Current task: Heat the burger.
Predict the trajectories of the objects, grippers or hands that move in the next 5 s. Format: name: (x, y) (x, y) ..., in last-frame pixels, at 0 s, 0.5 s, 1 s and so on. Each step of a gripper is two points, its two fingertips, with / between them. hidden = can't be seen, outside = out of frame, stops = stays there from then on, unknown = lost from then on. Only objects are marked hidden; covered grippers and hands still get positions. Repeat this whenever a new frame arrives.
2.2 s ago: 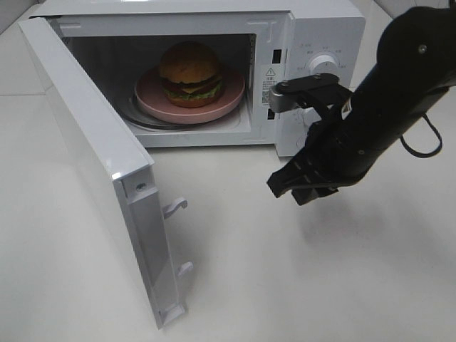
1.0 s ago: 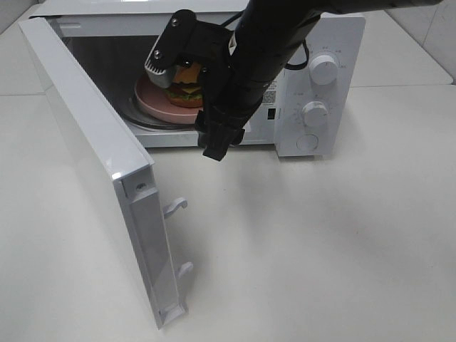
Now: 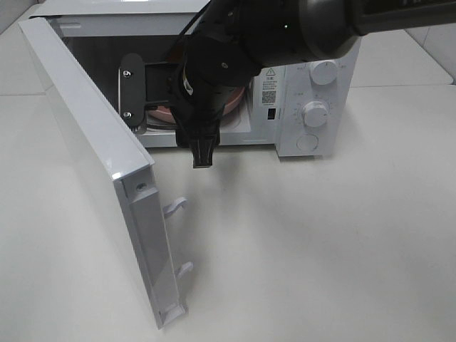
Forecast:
pink plate: (190, 95) (190, 95) (190, 95) (190, 95) (190, 95) (189, 95) (189, 95) (189, 96) (191, 96) (195, 93) (187, 113)
burger: (190, 75) (190, 75) (190, 75) (190, 75) (190, 75) (190, 75) (190, 76) (191, 78) (191, 78) (191, 75) (187, 94)
right gripper: (195, 116)/(205, 141) (186, 106)/(193, 137) (187, 103)/(194, 135) (191, 105)/(197, 136) (195, 107)/(199, 137) (197, 110)/(201, 136) (194, 114)/(196, 129) (193, 119)/(194, 126) (195, 118)/(197, 126) (199, 117)/(201, 124) (209, 134)/(212, 141)

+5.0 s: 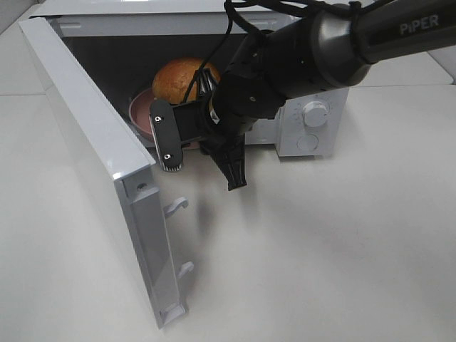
pink plate: (187, 113) (198, 125) (216, 136) (256, 150) (310, 167) (369, 171) (418, 178) (434, 190) (445, 200) (442, 200) (443, 203)
burger: (187, 94) (195, 107) (211, 117) (249, 128) (305, 143) (367, 148) (420, 155) (438, 170) (451, 181) (448, 183) (449, 187)
right gripper: (209, 134)/(212, 141) (230, 146)/(233, 153) (256, 156)/(260, 163) (301, 171)/(305, 178) (359, 190)/(363, 198) (413, 196)/(415, 204) (454, 204)/(454, 212) (444, 219)/(442, 227) (434, 230)/(432, 238) (429, 226)/(420, 239) (425, 216)/(398, 236)

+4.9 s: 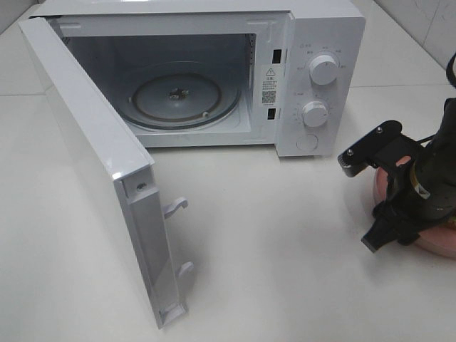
white microwave door: (102, 161) (102, 161) (102, 161) (102, 161) (102, 161) (102, 161) (102, 161) (102, 161) (102, 161) (117, 153) (141, 140)
right gripper: (425, 222)/(406, 242) (426, 191)/(366, 210) (451, 165)/(427, 179) outside outside outside outside outside outside outside outside

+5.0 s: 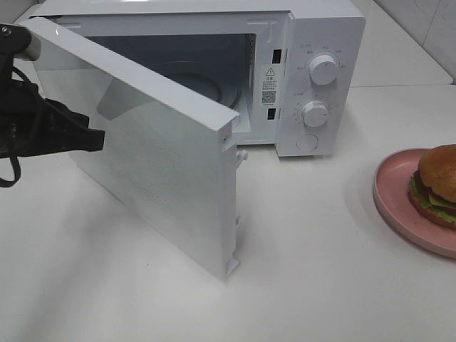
white microwave door: (141, 140) (167, 114) (167, 96) (166, 92) (165, 90) stops
left gripper: (83, 118)/(88, 121) (96, 101)/(102, 105) (142, 101)/(148, 105) (181, 96)/(187, 99) (211, 96)/(218, 99) (222, 101)/(229, 104) (215, 102)/(221, 104) (194, 89)/(200, 90) (151, 117)/(158, 116) (91, 122)/(99, 121) outside

